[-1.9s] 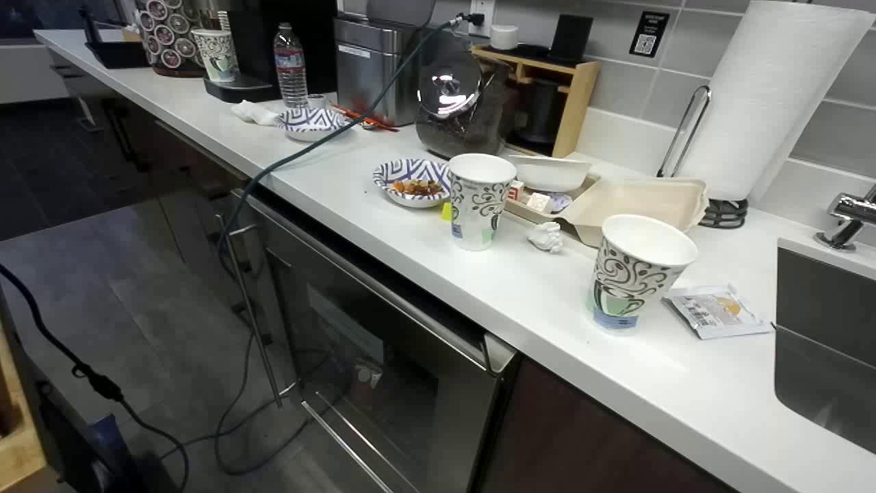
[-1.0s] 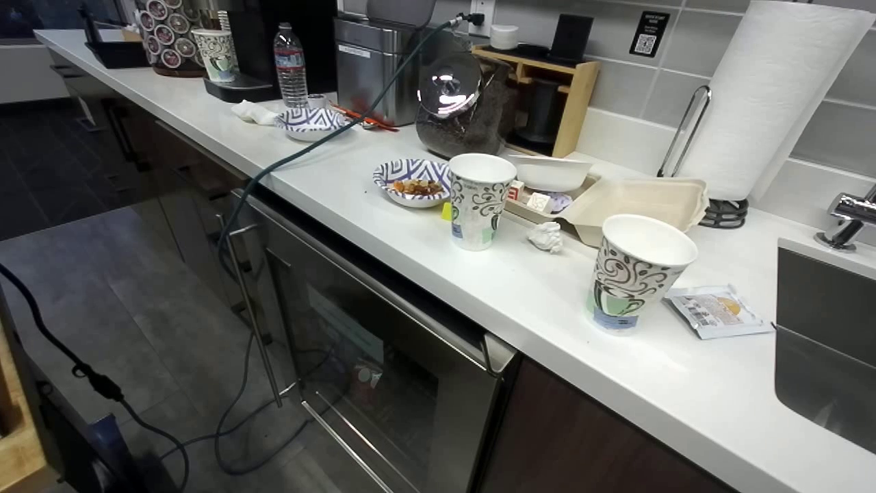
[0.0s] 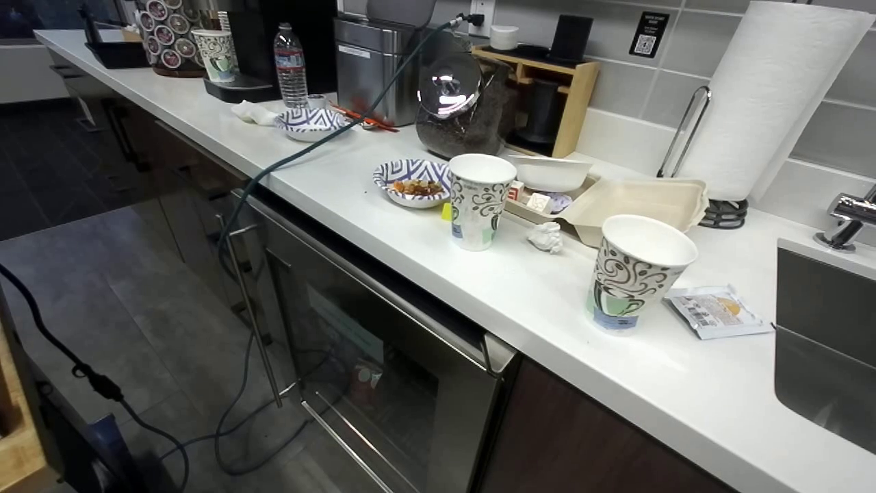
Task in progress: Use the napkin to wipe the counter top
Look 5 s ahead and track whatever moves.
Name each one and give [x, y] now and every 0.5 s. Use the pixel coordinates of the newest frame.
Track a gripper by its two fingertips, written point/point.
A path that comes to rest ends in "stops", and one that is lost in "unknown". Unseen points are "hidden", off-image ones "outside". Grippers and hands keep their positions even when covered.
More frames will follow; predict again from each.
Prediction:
gripper: [136, 2]/outside [157, 27]/[145, 2] [174, 25]/[163, 2] [217, 66]/[216, 45] [226, 72]/[226, 51] [244, 109]/[251, 89] [224, 106]/[235, 88] [215, 78]/[208, 67] [228, 86]/[221, 79] [237, 106]/[229, 94] [260, 118]/[253, 108]

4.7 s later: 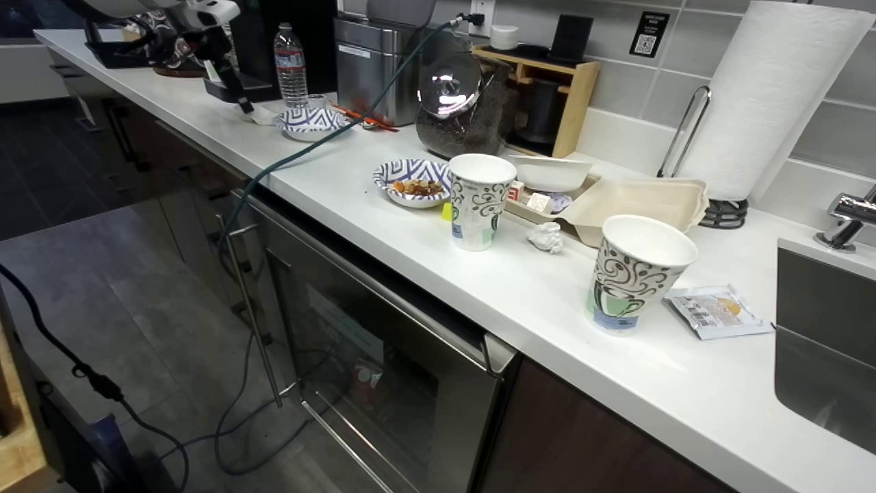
crumpled white napkin: [255, 112] [258, 114] [263, 121] [268, 131] [270, 142] [278, 142] [304, 131] [314, 138] [284, 147] [228, 145] [225, 113]
empty blue patterned paper bowl: [312, 123] [312, 123] [313, 124] [313, 126] [311, 129] [313, 128] [328, 122] [339, 122] stops
gripper: [251, 112]/[243, 100] [260, 122]/[255, 116] [258, 121]/[258, 121] [265, 137]/[265, 136] [267, 149]/[267, 149] [278, 149]/[278, 148] [303, 135]/[304, 135] [320, 145]/[321, 145] [289, 152]/[291, 152] [212, 164]/[212, 164] [202, 125]/[203, 125]

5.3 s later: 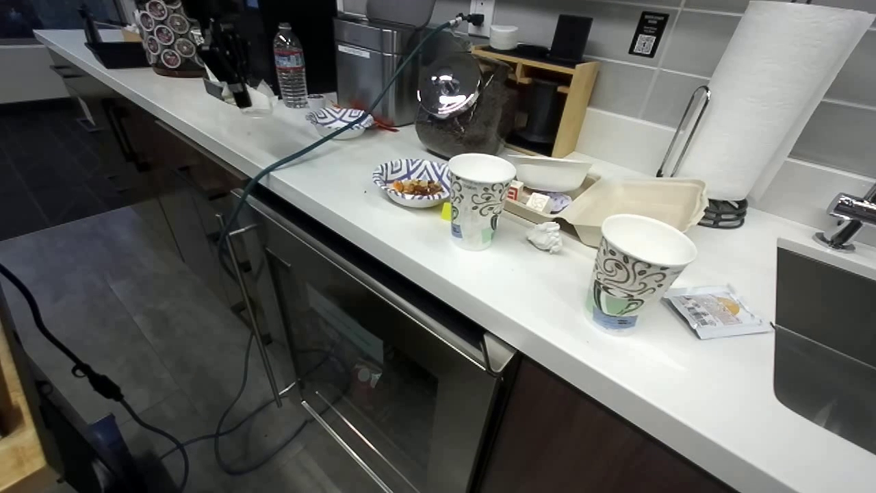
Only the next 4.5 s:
crumpled white napkin: [249, 99] [288, 114] [350, 142] [376, 163] [375, 179] [355, 189] [311, 184] [265, 155] [268, 115] [307, 108]
patterned paper bowl with food: [415, 182] [415, 182] [415, 182] [415, 183] [425, 189] stops
gripper: [246, 107]/[247, 106] [282, 117]/[283, 116] [357, 154]/[358, 153] [374, 172]/[375, 171] [375, 186]/[377, 186] [358, 199]/[360, 199] [301, 203]/[303, 204] [259, 175]/[262, 176] [258, 117]/[260, 117] [320, 120]/[320, 119]

